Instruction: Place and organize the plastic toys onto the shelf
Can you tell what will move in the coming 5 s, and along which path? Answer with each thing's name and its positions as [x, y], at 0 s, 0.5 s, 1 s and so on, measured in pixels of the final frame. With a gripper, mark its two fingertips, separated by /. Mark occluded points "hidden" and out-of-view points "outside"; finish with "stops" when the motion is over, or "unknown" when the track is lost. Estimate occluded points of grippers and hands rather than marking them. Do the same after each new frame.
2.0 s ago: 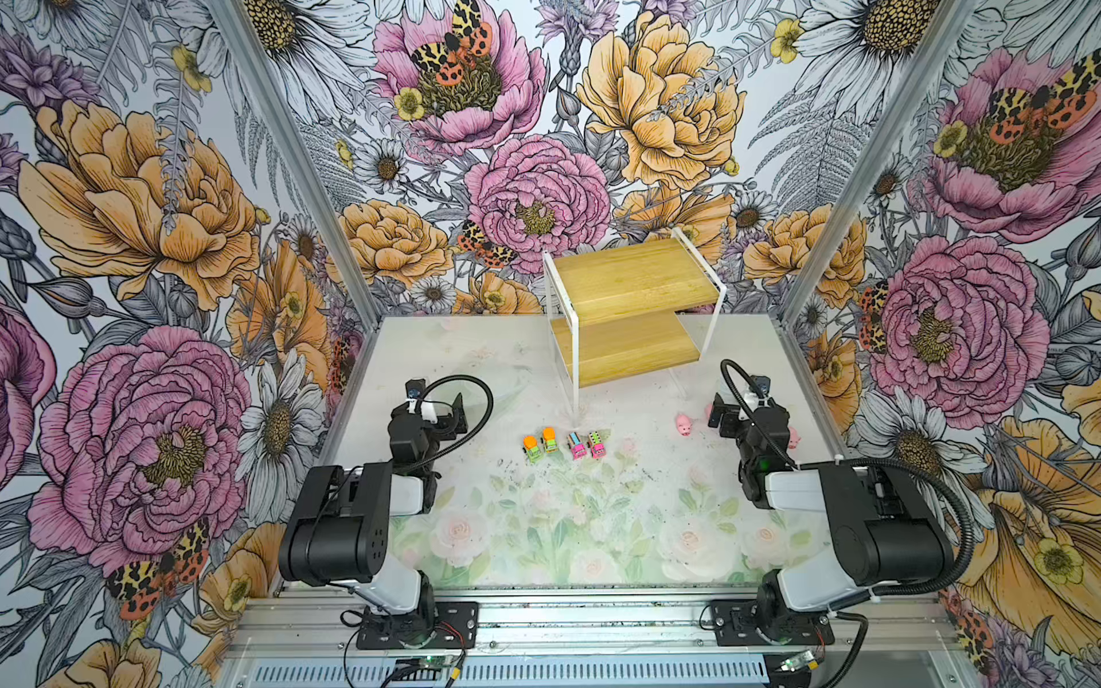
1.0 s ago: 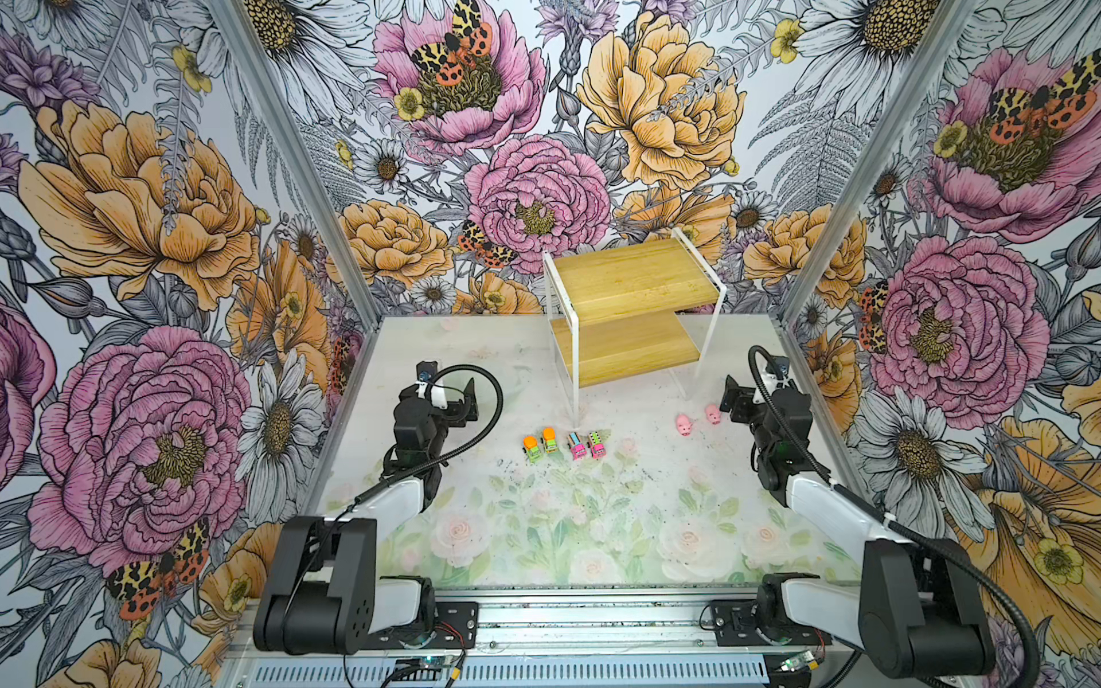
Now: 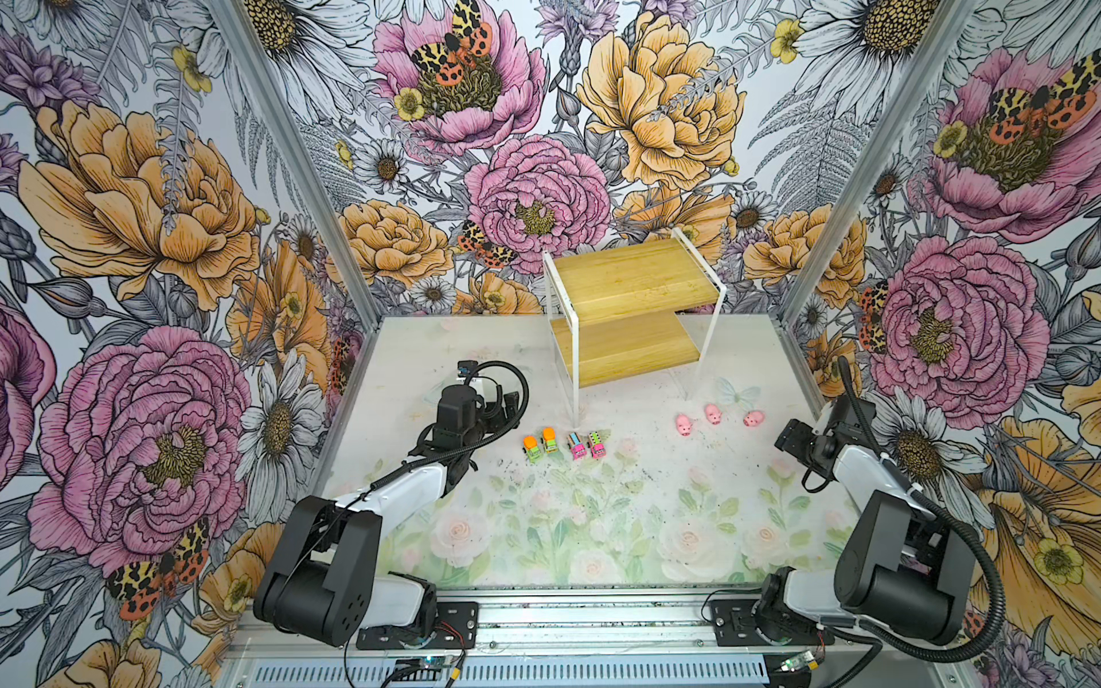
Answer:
pink toy pig: hidden [790, 437] [790, 437] hidden hidden hidden hidden hidden [728, 384] [706, 372] [687, 359]
robot's right gripper: [781, 437]/[811, 457] [787, 448]/[811, 464] [785, 447]/[806, 461] [782, 441]/[801, 453] [780, 437]/[798, 448] [776, 435]/[792, 444] [780, 436]/[789, 441] [765, 418]/[773, 422] [722, 389]/[730, 390] [695, 384]/[704, 383] [682, 362]/[690, 360]

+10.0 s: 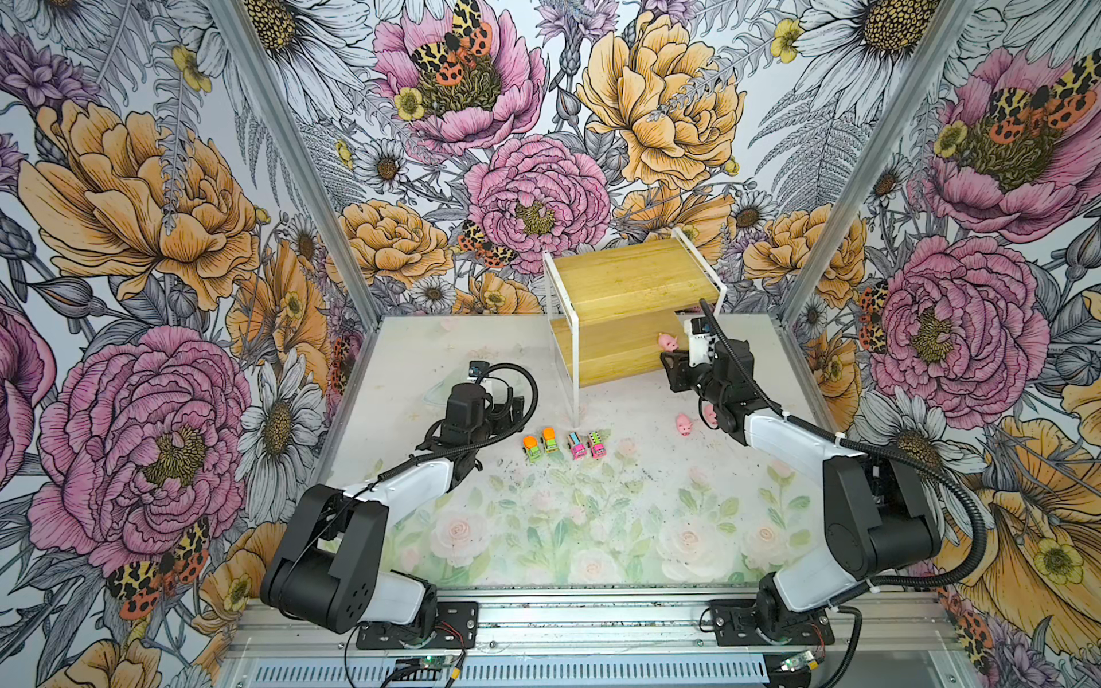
robot's right gripper: [662, 355]/[673, 354] [663, 358]/[675, 356] [669, 356]/[685, 353] [664, 354]/[682, 351] [664, 350]/[683, 347] [661, 347]/[677, 344] [659, 349]/[672, 346] [659, 353]/[675, 350] [698, 375]/[719, 373] [740, 428]/[759, 440] [745, 414]/[762, 429]

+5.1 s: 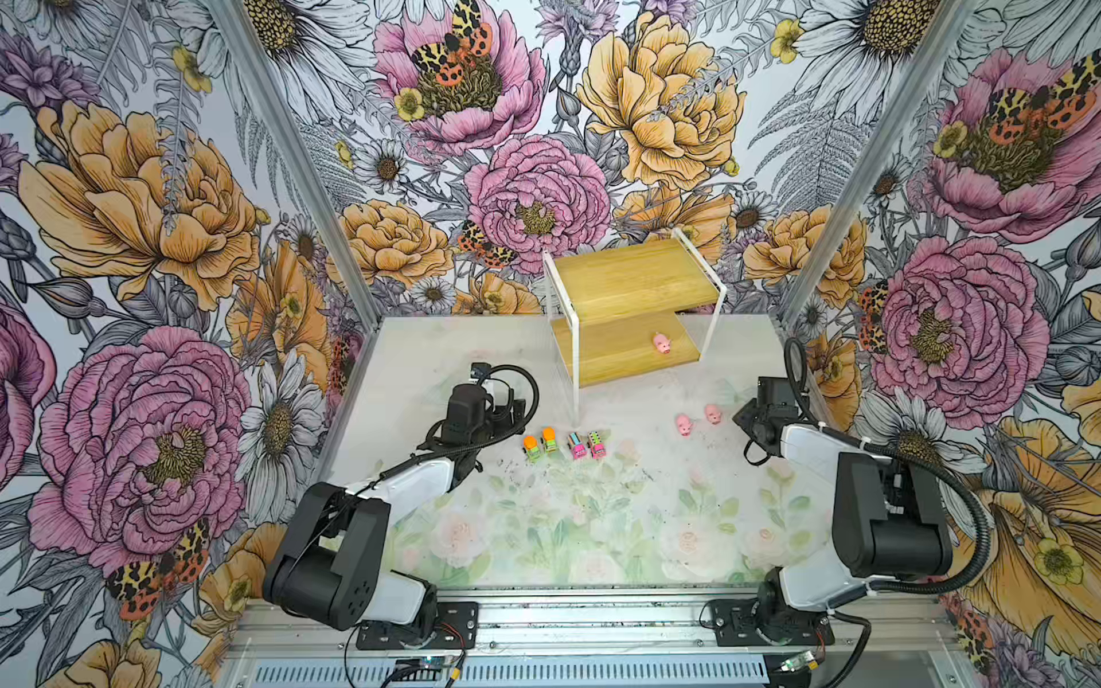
pink toy pig: hidden hidden hidden hidden hidden hidden hidden [704, 401] [668, 386] [654, 362] [645, 356]
robot's right gripper: [745, 414]/[762, 429] [744, 415]/[760, 431] [747, 412]/[761, 428] [750, 415]/[761, 427] [746, 414]/[755, 421] [738, 415]/[746, 422] [725, 405]/[734, 409] [693, 409]/[702, 408] [661, 398]/[669, 395] [643, 365]/[651, 361] [639, 363]/[647, 359]

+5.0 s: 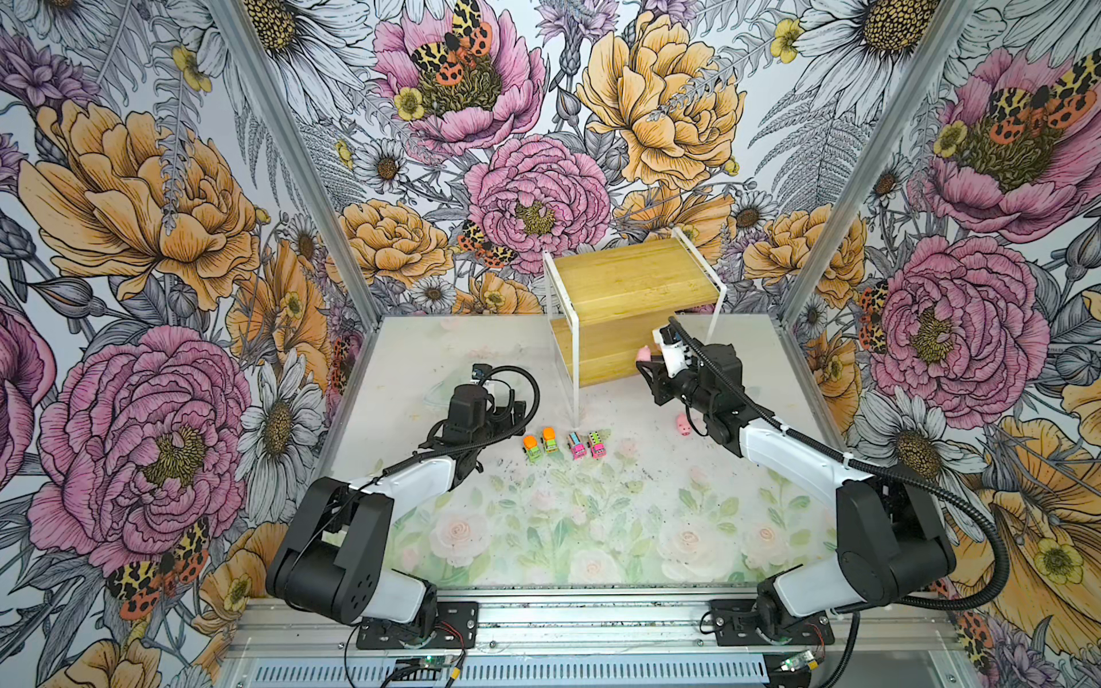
robot's right gripper: [639, 363]/[647, 359] [644, 359]/[653, 354] [640, 360]/[648, 355] [637, 355]/[645, 350] [637, 357]/[646, 351] [640, 355]/[649, 349] [638, 356]/[650, 349] [639, 356]/[653, 347] [641, 356]/[656, 348] [656, 386]/[671, 379] [672, 437]/[689, 439]

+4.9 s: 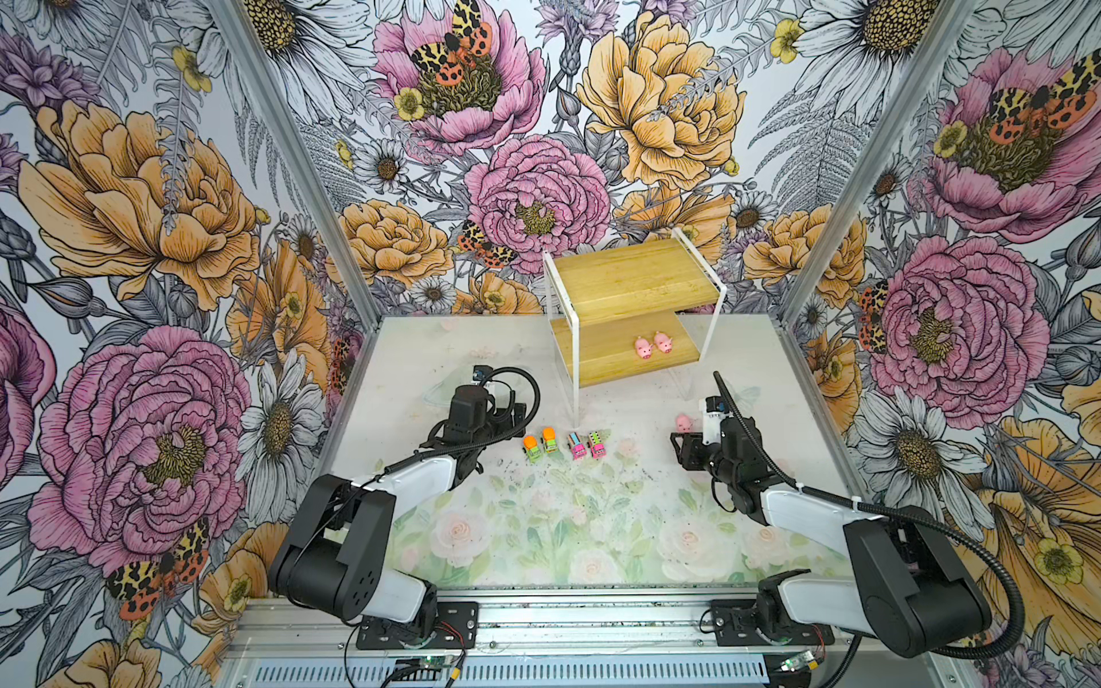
pink toy pig: [683, 423] [683, 423] [683, 423] [683, 423] hidden hidden [669, 423] [656, 404] [639, 378] [621, 353] [619, 350]
robot's right gripper: [672, 436]/[689, 437] [676, 423]/[693, 427] [678, 430]/[694, 435] [675, 419]/[690, 423] [669, 421]/[684, 425] [658, 423]/[672, 427] [662, 425]/[671, 427] [645, 418]/[654, 418] [627, 360]/[636, 358] [616, 358]/[626, 357] [618, 357]/[627, 357]

